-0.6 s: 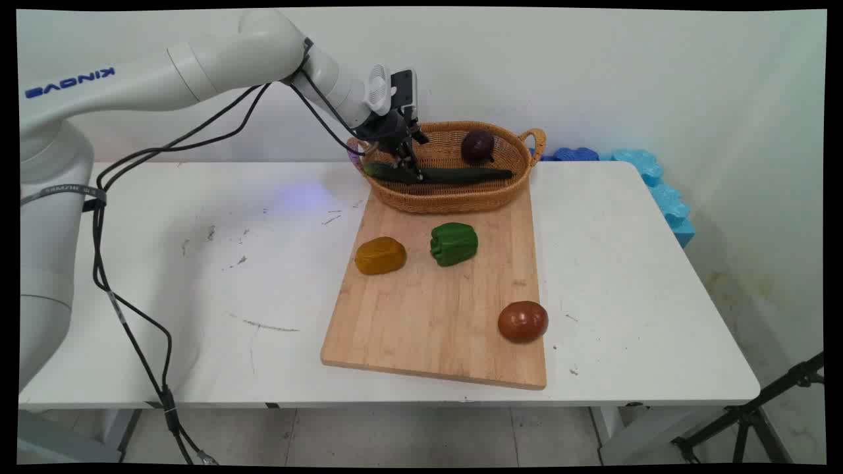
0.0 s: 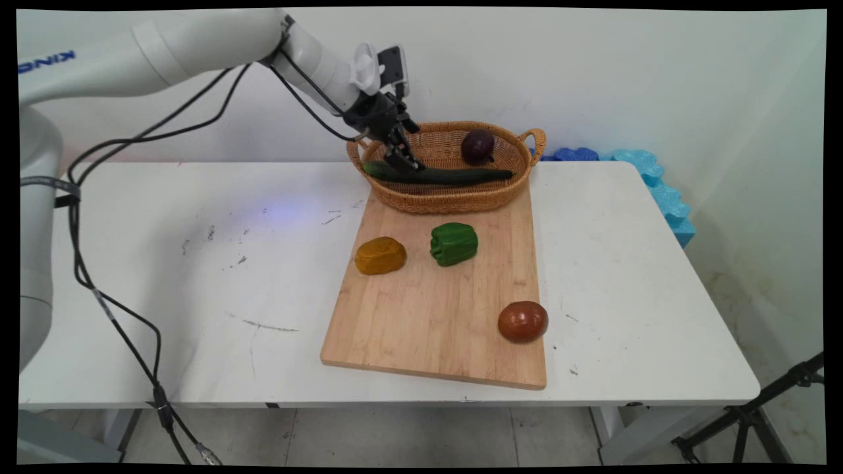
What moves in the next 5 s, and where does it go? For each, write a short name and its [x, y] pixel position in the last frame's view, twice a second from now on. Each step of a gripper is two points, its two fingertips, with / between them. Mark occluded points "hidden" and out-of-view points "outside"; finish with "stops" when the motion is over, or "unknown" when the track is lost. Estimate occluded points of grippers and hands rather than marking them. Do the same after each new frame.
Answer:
yellow bell pepper: [381, 255] [381, 255] [381, 255] [381, 255] [381, 255] [385, 251] [386, 230] [392, 189] [398, 149] [401, 123] [406, 126]
black robot gripper: [420, 170]/[418, 130] [404, 192]/[397, 153] [389, 213]/[377, 176] [377, 252]/[365, 215] [378, 273]/[371, 237] [383, 266]/[377, 238] [386, 245]/[378, 217] [391, 205]/[384, 177] [397, 163]/[391, 138] [400, 136]/[396, 113] [406, 140]/[403, 117]

